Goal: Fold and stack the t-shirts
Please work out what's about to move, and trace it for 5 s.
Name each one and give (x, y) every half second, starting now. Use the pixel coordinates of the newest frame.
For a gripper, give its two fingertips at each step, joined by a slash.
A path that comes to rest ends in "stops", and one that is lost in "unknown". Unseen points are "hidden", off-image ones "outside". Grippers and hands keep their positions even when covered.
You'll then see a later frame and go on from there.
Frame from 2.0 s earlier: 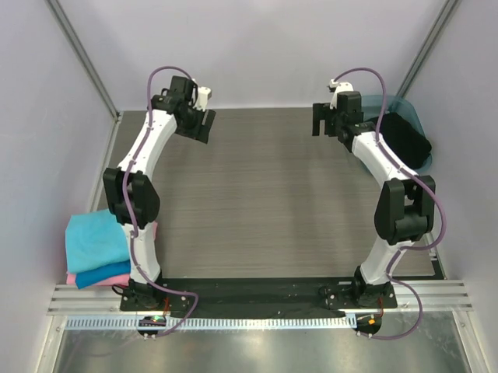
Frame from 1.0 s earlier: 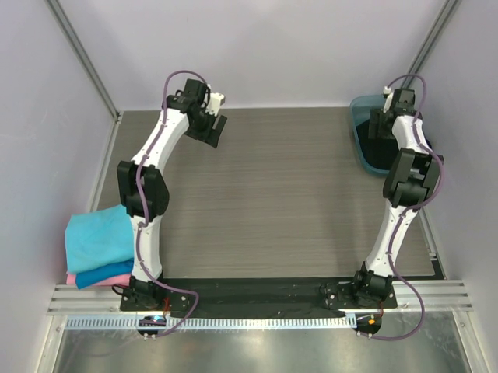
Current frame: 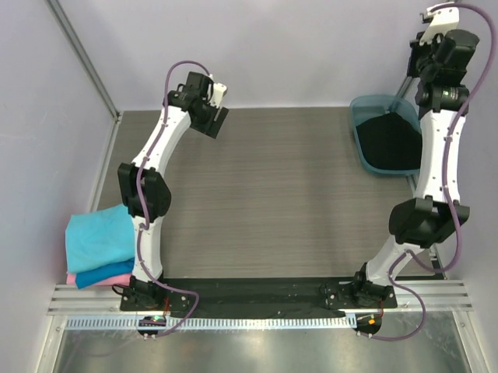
black t-shirt: (393, 142) (393, 142) (393, 142) (362, 133) (327, 121) (297, 122) (287, 160) (280, 185) (280, 184) (279, 181) (218, 163)
robot's left gripper: (198, 128)/(216, 136) (199, 131)/(217, 139) (200, 134)/(219, 143) (205, 135)/(223, 145) (182, 121)/(204, 128) (163, 128)/(189, 133) (171, 155)/(189, 160) (170, 163)/(187, 164) (160, 156)/(178, 157) (156, 156)/(174, 156) (144, 138)/(162, 137)
robot's right gripper: (413, 55)/(413, 55) (392, 120)/(406, 118) (415, 135)/(429, 133) (420, 142)/(420, 142) (371, 73)/(371, 73) (316, 90)/(329, 79) (291, 199)/(296, 187) (251, 209)/(252, 199) (246, 214)/(245, 205) (242, 191)/(242, 191) (266, 83)/(266, 83)

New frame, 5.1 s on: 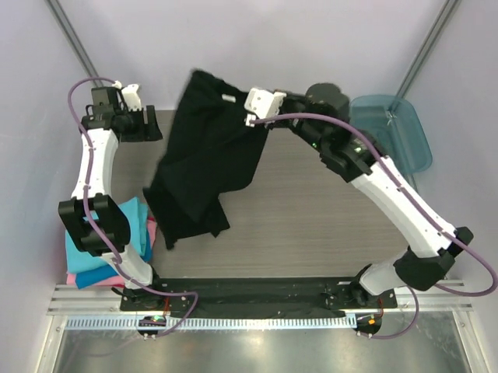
black t-shirt: (205, 159) (269, 203) (290, 197) (292, 196) (286, 192) (271, 178) (272, 172) (272, 172) (272, 172) (273, 172) (276, 170)
robot's left gripper: (144, 137)/(162, 136) (166, 160)/(180, 163) (188, 210)/(199, 218) (213, 216)/(222, 223) (214, 206)/(214, 206) (188, 166)/(188, 166) (186, 157)/(192, 166) (194, 156)/(205, 167) (206, 162)/(214, 168) (208, 166)/(213, 169) (200, 158)/(200, 158)
robot's right gripper: (274, 93)/(274, 93) (339, 168)/(339, 168) (343, 146)/(343, 146) (342, 147)/(342, 147) (341, 148)/(341, 148) (340, 130)/(340, 130) (332, 137)/(332, 137) (332, 137)/(332, 137) (332, 143)/(332, 143) (332, 143)/(332, 143) (342, 131)/(342, 131)

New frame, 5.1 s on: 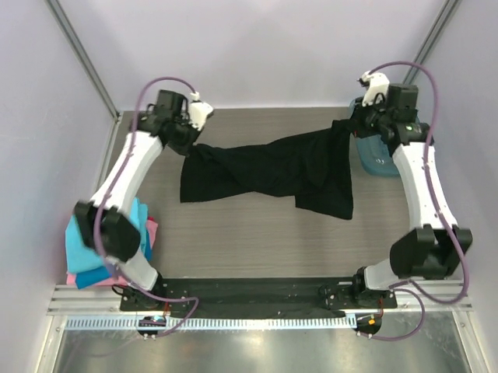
black t-shirt: (276, 169) (276, 191) (276, 193) (276, 193) (276, 193) (276, 190) (275, 177) (264, 161) (255, 142) (255, 135) (256, 163)
robot's left gripper: (191, 151)/(191, 151) (170, 176)/(170, 176) (165, 164)/(176, 170) (173, 185)/(182, 188) (175, 193)/(185, 197) (181, 197)/(181, 197) (165, 161)/(165, 161) (144, 124)/(144, 124) (115, 81)/(115, 81) (92, 61)/(92, 61) (147, 94)/(147, 94)
robot's right gripper: (347, 125)/(347, 125) (355, 127)/(355, 127) (346, 134)/(346, 134) (346, 137)/(346, 137) (346, 137)/(346, 137) (346, 137)/(346, 137) (352, 111)/(352, 111) (358, 103)/(358, 103) (376, 73)/(376, 73) (382, 75)/(382, 75) (348, 102)/(348, 102)

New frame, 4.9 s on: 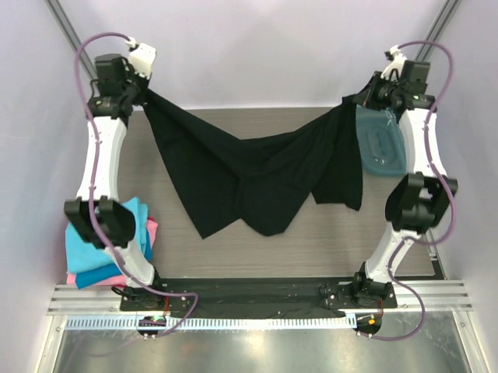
black t-shirt: (255, 166) (260, 152) (262, 154) (263, 154) (263, 154) (261, 153) (252, 147) (236, 136) (257, 114) (269, 115) (284, 123)
robot's left gripper: (140, 88)/(140, 88) (155, 98)/(155, 98) (169, 115)/(169, 115) (169, 120)/(169, 120) (167, 124)/(167, 124) (167, 124)/(167, 124) (157, 104)/(157, 104) (133, 55)/(133, 55) (120, 42)/(120, 42) (113, 48)/(113, 48) (79, 70)/(79, 70)
robot's right gripper: (353, 99)/(353, 99) (326, 112)/(337, 108) (281, 191)/(283, 184) (269, 208)/(269, 201) (268, 214)/(267, 206) (266, 207)/(266, 207) (301, 99)/(301, 99) (345, 43)/(345, 43) outside outside outside

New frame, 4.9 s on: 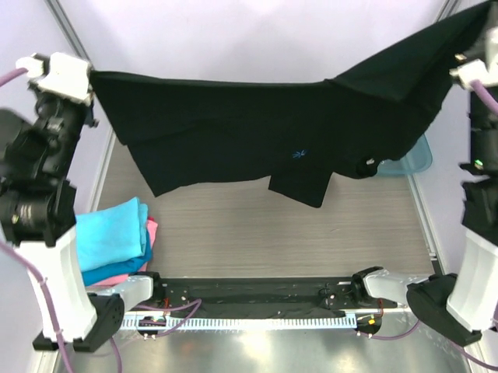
black t-shirt: (286, 117) (266, 160) (250, 198) (259, 187) (259, 180) (259, 182) (258, 184) (258, 188) stops
robot's left gripper: (85, 69)/(85, 69) (60, 46)/(60, 46) (145, 98)/(145, 98) (172, 119)/(172, 119) (172, 113)/(172, 113) (171, 121)/(171, 121) (168, 123)/(168, 123) (167, 133)/(167, 133) (167, 140)/(167, 140) (160, 152)/(168, 159) (149, 104)/(164, 111)
robot's right gripper: outside outside (348, 57)/(348, 57) (345, 79)/(345, 79) (337, 91)/(337, 91) (338, 101)/(338, 101) (342, 105)/(342, 105) (338, 130)/(338, 130) (340, 139)/(340, 139) (332, 164)/(337, 159) (331, 119)/(338, 114)

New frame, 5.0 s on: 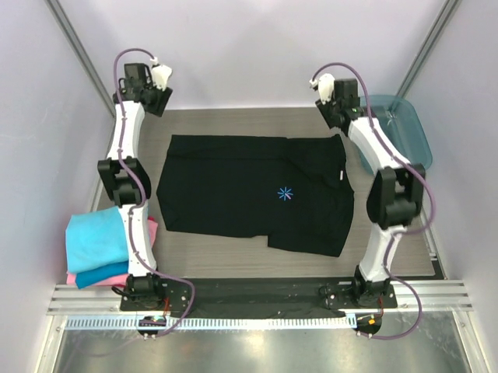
robot's left gripper: (149, 104)/(162, 111) (156, 125)/(169, 126) (163, 127)/(176, 127) (167, 126)/(180, 125) (171, 129)/(182, 128) (172, 136)/(181, 136) (175, 138)/(178, 138) (174, 137)/(174, 137) (170, 138)/(170, 138) stops
robot's right gripper: (331, 119)/(338, 115) (334, 125)/(341, 122) (335, 137)/(342, 134) (333, 135)/(341, 133) (332, 122)/(340, 119) (332, 122)/(340, 120) (331, 123)/(339, 120) (331, 132)/(339, 129) (329, 139)/(337, 135) (328, 138)/(338, 135) (330, 133)/(331, 133)

